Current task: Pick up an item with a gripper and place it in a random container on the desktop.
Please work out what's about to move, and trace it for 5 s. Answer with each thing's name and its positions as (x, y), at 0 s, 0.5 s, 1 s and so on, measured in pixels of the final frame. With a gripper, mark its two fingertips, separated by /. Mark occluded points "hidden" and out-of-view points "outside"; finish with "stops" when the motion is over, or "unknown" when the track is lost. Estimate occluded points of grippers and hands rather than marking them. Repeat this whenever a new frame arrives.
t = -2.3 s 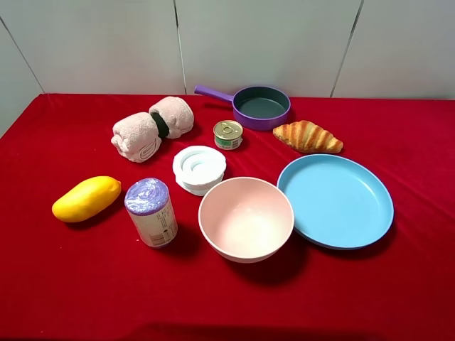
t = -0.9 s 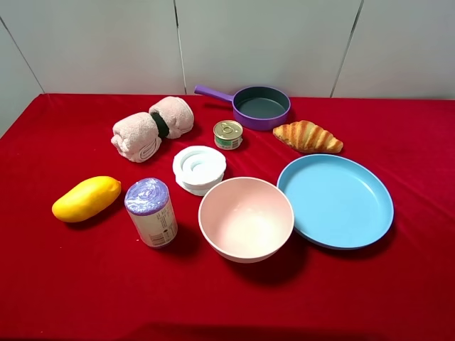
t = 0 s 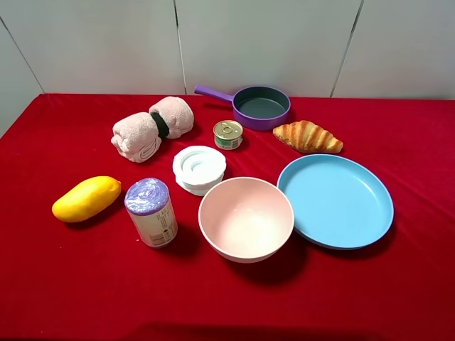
black robot gripper: outside outside outside outside outside (7, 112)/(8, 97) (56, 96)/(58, 84) (108, 79)/(111, 70) (133, 90)/(133, 81) (148, 112)/(143, 102) (162, 135)/(153, 123)

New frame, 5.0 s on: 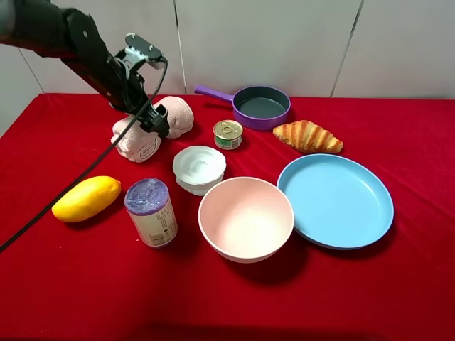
rolled pink towel with black band: (152, 129) (152, 128) (151, 128) (152, 128) (154, 129) (156, 129) (156, 126) (159, 108) (194, 99) (231, 97) (270, 103)
black robot gripper: (164, 136)/(154, 124) (166, 143)/(152, 124) (168, 148)/(150, 124) (168, 147)/(151, 124) (166, 145)/(155, 128) (166, 143)/(157, 130) (164, 139)/(157, 126) (164, 121)/(158, 109) (197, 114)/(192, 101) (233, 114)/(228, 99) (270, 124)/(266, 106)

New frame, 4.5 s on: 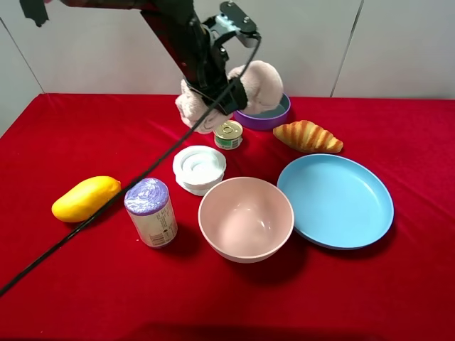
rolled pink towel with black band: (230, 97) (269, 104) (305, 100) (333, 114) (347, 138) (346, 161) (343, 167) (340, 176) (338, 182) (338, 184) (336, 188)
black robot gripper: (231, 114)/(227, 99) (269, 124)/(264, 106) (303, 126)/(299, 105) (330, 144)/(326, 120) (345, 169)/(340, 144) (345, 192)/(340, 168) (343, 196)/(337, 173) (341, 205)/(335, 182) (340, 210)/(334, 187) (340, 211)/(333, 184) (341, 212)/(331, 179)

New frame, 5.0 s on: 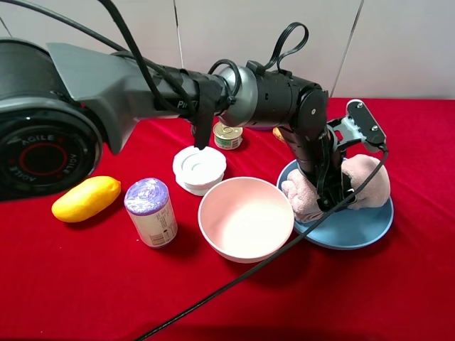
black robot gripper: (341, 212)/(331, 179) (343, 206)/(333, 174) (346, 200)/(338, 174) (317, 174)/(315, 154) (289, 147)/(291, 134) (258, 101)/(266, 92) (215, 57)/(229, 48) (127, 93)/(141, 83) (49, 162)/(61, 147) outside outside

